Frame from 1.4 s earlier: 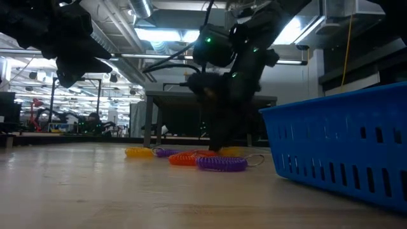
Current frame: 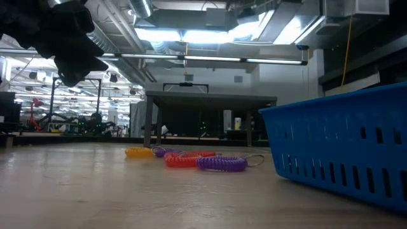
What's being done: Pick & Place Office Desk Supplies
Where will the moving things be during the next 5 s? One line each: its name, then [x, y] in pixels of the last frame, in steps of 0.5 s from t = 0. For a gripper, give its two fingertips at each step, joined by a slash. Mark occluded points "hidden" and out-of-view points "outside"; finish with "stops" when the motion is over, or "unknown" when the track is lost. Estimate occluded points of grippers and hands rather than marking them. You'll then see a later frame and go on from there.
robot's left gripper: [106, 61]/[102, 48] [106, 62]/[103, 49] [103, 67]/[102, 54] [101, 70]/[100, 57] [102, 69]/[100, 56] [104, 67]/[102, 53] [105, 66]/[103, 53] [107, 67]/[105, 54] [103, 65]/[101, 52] [98, 65]/[95, 51] [95, 66]/[90, 52]
robot's right gripper: outside outside outside outside outside [320, 20]/[342, 40] [244, 76]/[263, 92] [211, 112]/[226, 120] [210, 135]/[231, 140] [198, 148]/[222, 153] [217, 165]/[222, 166]

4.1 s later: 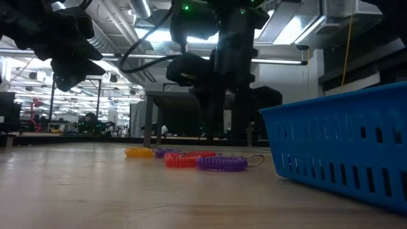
red spiral keychain: [200, 156] [200, 156] [212, 154] [230, 96] [260, 44] [276, 23] [278, 18] [280, 14] hidden hidden hidden
robot's left gripper: [103, 65]/[100, 52] [96, 66]/[92, 52] [95, 66]/[90, 52] [99, 67]/[96, 54] [99, 45]/[91, 30] [98, 19]/[92, 6] [77, 17]/[70, 6] [69, 40]/[63, 31] [61, 48]/[56, 42] [61, 48]/[56, 41] [69, 37]/[64, 30]
robot's right gripper: [209, 140]/[231, 144] [198, 157]/[223, 161] [219, 166]/[221, 166] [219, 107]/[220, 107] [269, 33]/[270, 33] [280, 20]/[280, 20] [273, 16]/[274, 16] [280, 14]/[280, 14] outside outside outside

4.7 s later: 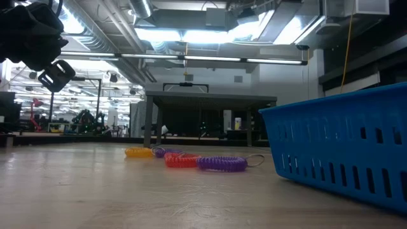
purple spiral keychain: [224, 163] [224, 163] [224, 163] [224, 163] [224, 163] [224, 163] [224, 163] [224, 163] [224, 163] [220, 162] [228, 78]
red spiral keychain: [184, 160] [184, 160] [184, 160] [184, 160] [184, 160] [184, 160] [184, 160] [184, 160] [184, 160] [177, 159] [169, 158]
robot's left gripper: [61, 46]/[56, 39] [73, 34]/[68, 27] stops
robot's right gripper: outside outside outside [382, 50]/[396, 68] [252, 78]/[258, 91] [213, 91]/[220, 101] [233, 115]/[230, 122] [224, 126]/[223, 132] [221, 158]/[222, 162] [213, 162]/[213, 162] [215, 61]/[215, 61]

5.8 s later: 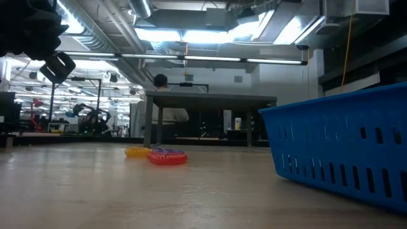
robot's right gripper: outside outside outside outside outside [338, 11]/[334, 39] [244, 9]/[250, 38] [183, 133]/[197, 137] [172, 148]/[189, 148] [176, 152]/[193, 153] [165, 149]/[184, 154]

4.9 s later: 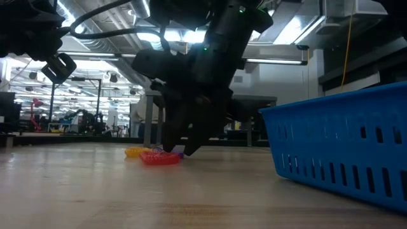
red spiral keychain: [160, 158] [160, 158] [181, 155] [193, 96] [291, 27] hidden hidden hidden hidden hidden hidden
robot's right gripper: [166, 150]/[185, 154] [170, 170]/[189, 170] [187, 168]/[188, 168] [193, 95]/[193, 95] [294, 19]/[294, 20] outside outside outside outside outside [212, 9]/[223, 24]

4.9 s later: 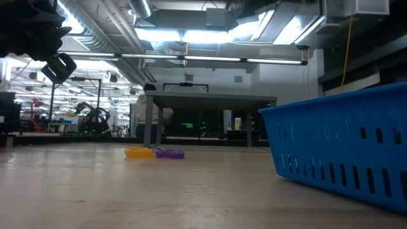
purple spiral keychain: [169, 153] [169, 153] [169, 153] [170, 153] [178, 153] [175, 129] [207, 17] hidden hidden hidden hidden
robot's right gripper: outside/[243, 13] [197, 99]/[209, 104] [179, 140]/[192, 143] [175, 152]/[190, 155] [181, 160]/[189, 161] [182, 149]/[182, 149] outside outside outside outside outside

